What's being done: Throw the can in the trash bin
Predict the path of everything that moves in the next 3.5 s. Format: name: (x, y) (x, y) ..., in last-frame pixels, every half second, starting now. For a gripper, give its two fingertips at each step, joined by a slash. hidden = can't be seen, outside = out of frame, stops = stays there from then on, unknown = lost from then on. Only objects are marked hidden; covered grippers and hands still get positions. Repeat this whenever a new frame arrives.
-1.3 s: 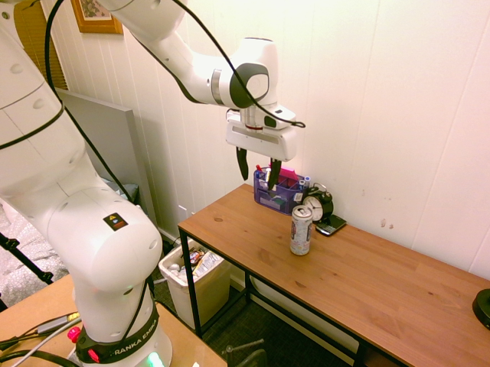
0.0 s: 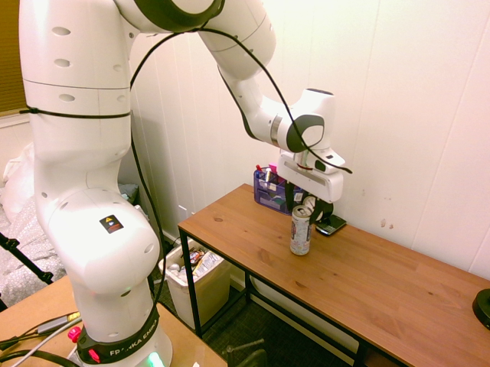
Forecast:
silver drink can: (301, 230) (301, 231) (299, 229) (247, 200) (194, 185) (184, 200) (180, 208) (176, 207)
gripper: (313, 224)/(292, 210) (316, 228)/(296, 214) (311, 225)/(298, 217) (268, 181)/(255, 175) (199, 173)/(187, 169) (191, 200)/(180, 196) (187, 202)/(176, 196) (186, 201)/(171, 195)

